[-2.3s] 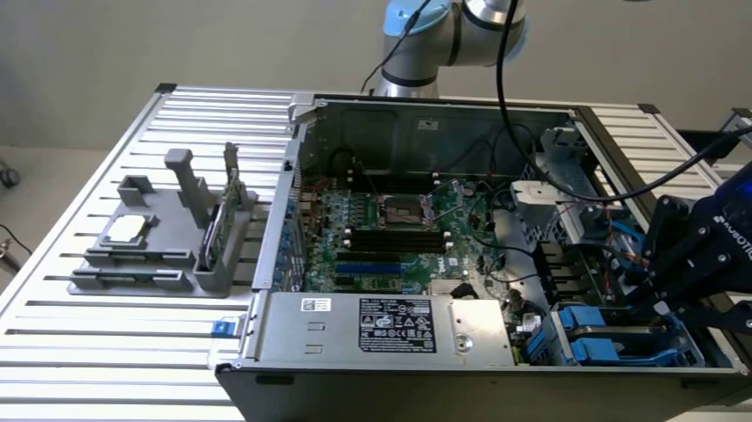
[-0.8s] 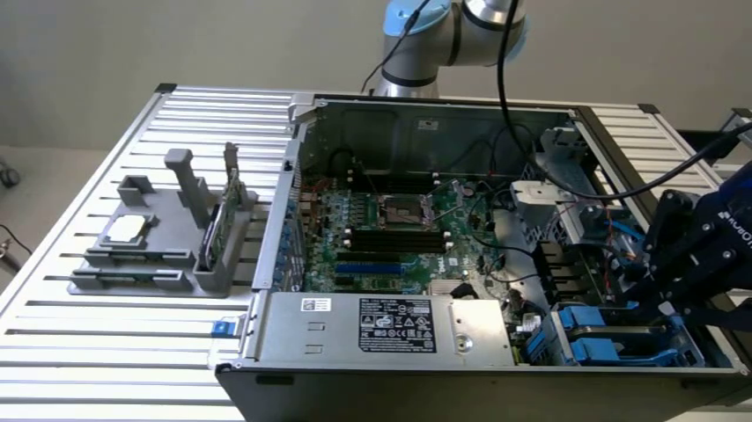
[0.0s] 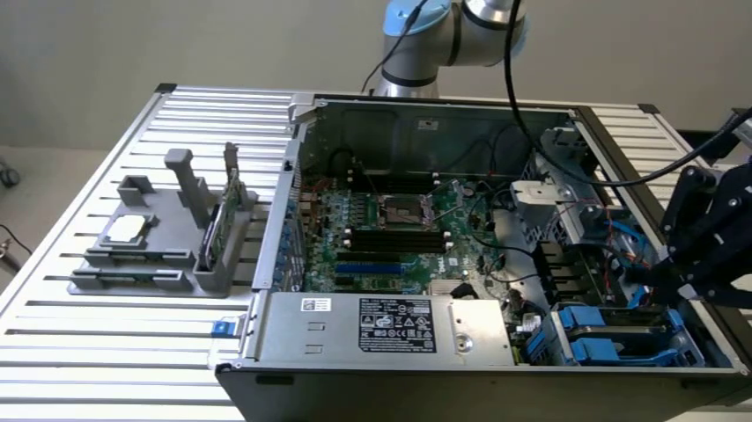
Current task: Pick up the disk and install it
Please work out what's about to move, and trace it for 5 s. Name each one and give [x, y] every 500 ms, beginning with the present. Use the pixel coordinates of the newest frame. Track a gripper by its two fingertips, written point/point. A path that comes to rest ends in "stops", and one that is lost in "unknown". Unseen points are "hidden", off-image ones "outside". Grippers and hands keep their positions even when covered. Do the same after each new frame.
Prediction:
gripper: [655, 302]/[647, 286] [665, 293]/[656, 278] [672, 286]/[663, 271] [665, 284]/[657, 269] [644, 279]/[636, 264] [634, 278]/[627, 263] stops

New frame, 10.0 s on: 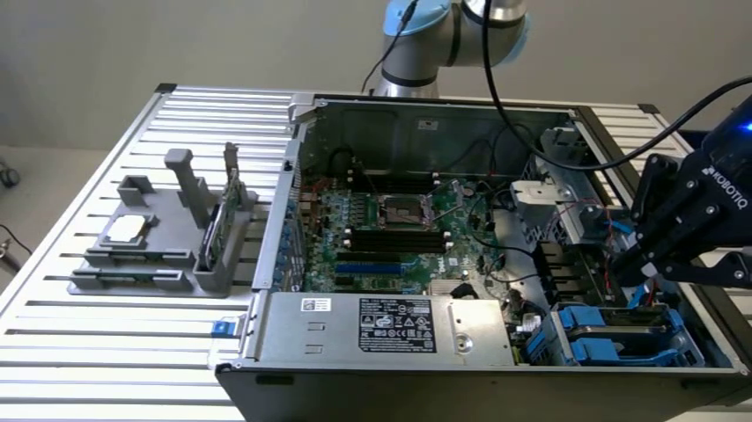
gripper: [622, 282]/[619, 276] [621, 284]/[618, 278] [621, 288]/[618, 282] [622, 293]/[619, 287] [622, 297]/[619, 291] [622, 300]/[619, 293] [622, 303]/[619, 297] [621, 306]/[618, 299] stops

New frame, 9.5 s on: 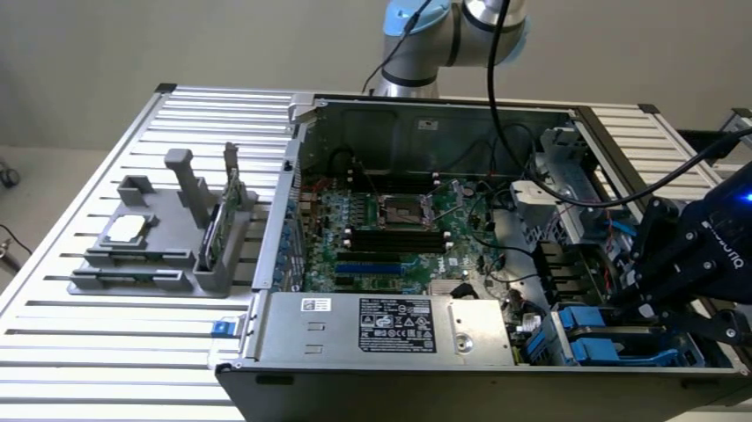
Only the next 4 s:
gripper: [619, 315]/[616, 309] [621, 319]/[615, 304] [623, 317]/[617, 302] [621, 315]/[615, 300] [613, 314]/[607, 299] [602, 313]/[596, 298] [590, 312]/[585, 297] [580, 306]/[578, 300] [580, 303]/[579, 302]

